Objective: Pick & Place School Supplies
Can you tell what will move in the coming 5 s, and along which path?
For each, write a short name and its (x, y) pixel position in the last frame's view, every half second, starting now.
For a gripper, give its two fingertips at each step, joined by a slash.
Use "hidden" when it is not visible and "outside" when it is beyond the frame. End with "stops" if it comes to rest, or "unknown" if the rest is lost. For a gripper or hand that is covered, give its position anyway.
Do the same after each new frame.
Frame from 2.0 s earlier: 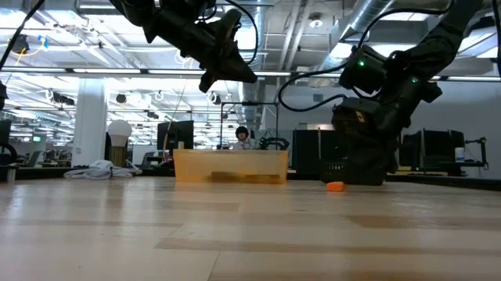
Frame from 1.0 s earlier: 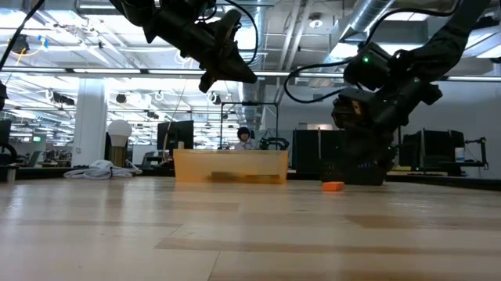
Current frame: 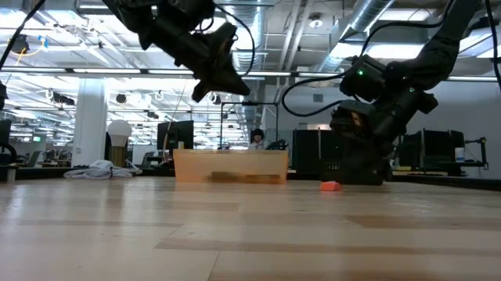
orange-pink eraser: (330, 186) (328, 186) (326, 186) (323, 186) (319, 185) (315, 185) stops
robot's left gripper: (249, 93)/(249, 93) (246, 99)/(246, 99) (247, 92)/(247, 92) (247, 92)/(247, 92) (247, 92)/(247, 92) (248, 92)/(248, 92) (248, 91)/(248, 91) (241, 104)/(241, 104) stops
robot's right gripper: (340, 182)/(340, 182) (351, 189)/(351, 189) (330, 169)/(330, 169) (330, 180)/(330, 180) (336, 184)/(336, 184) (344, 190)/(344, 190) (318, 156)/(318, 156) (317, 171)/(317, 171) (319, 185)/(319, 185) (327, 191)/(327, 191) (329, 193)/(329, 193)

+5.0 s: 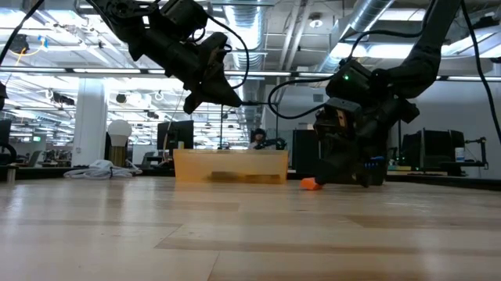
robot's left gripper: (240, 105)/(240, 105) (241, 104)/(241, 104) (242, 102)/(242, 102) (242, 102)/(242, 102) (242, 102)/(242, 102) (242, 102)/(242, 102) (242, 101)/(242, 101) (242, 101)/(242, 101) (248, 92)/(248, 92) (253, 82)/(253, 82) (255, 73)/(256, 70)
robot's right gripper: (329, 193)/(329, 193) (332, 196)/(332, 196) (330, 197)/(330, 197) (328, 194)/(328, 194) (325, 192)/(325, 192) (325, 194)/(325, 194) (344, 202)/(344, 202) (349, 200)/(349, 200) outside (471, 159)/(473, 161) (390, 6)/(388, 27)

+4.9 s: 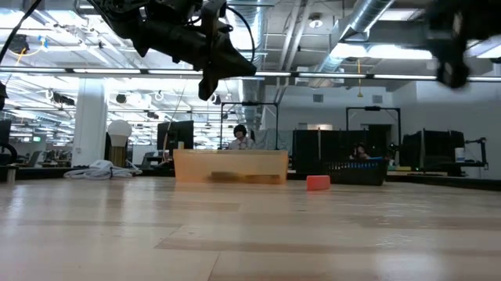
orange-pink eraser: (318, 183) (318, 183) (318, 183) (318, 183) (318, 183) (318, 183) (318, 183) (318, 183) (319, 183) (324, 172) (348, 117)
robot's left gripper: (255, 72)/(255, 71) (255, 74)/(257, 66) (253, 80)/(255, 73) (232, 101)/(235, 96) (209, 102)/(213, 98) (209, 104)/(213, 100) (209, 104)/(213, 100) (209, 104)/(212, 100) (208, 104)/(212, 101) (208, 104)/(212, 101) (212, 101)/(215, 98)
robot's right gripper: (400, 32)/(399, 51) (365, 18)/(361, 28) (323, 79)/(312, 82) (325, 105)/(312, 110) (323, 134)/(310, 139) (325, 144)/(313, 149) (316, 152)/(305, 156) (318, 156)/(307, 160) (328, 180)/(317, 184) (326, 192)/(320, 194) (325, 158)/(323, 159)

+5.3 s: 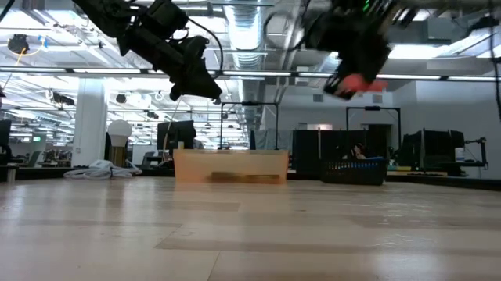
robot's left gripper: (218, 97)/(221, 93) (229, 85)/(231, 81) (238, 71)/(240, 66) (240, 63)/(242, 57) (232, 38)/(234, 31) outside outside outside (139, 31)/(135, 23) (148, 71)/(146, 63) (151, 89)/(150, 81)
robot's right gripper: (363, 90)/(361, 92) outside outside outside outside outside outside outside outside outside/(449, 38) outside/(470, 38)

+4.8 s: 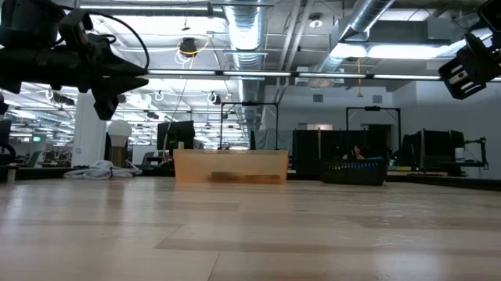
robot's left gripper: (150, 84)/(149, 76) (149, 80)/(147, 72) (123, 3)/outside outside (125, 8)/outside (135, 81)/(133, 73) (135, 80)/(133, 72) stops
robot's right gripper: outside/(470, 38) outside/(470, 38) (424, 43)/(401, 70) (414, 48)/(396, 73) stops

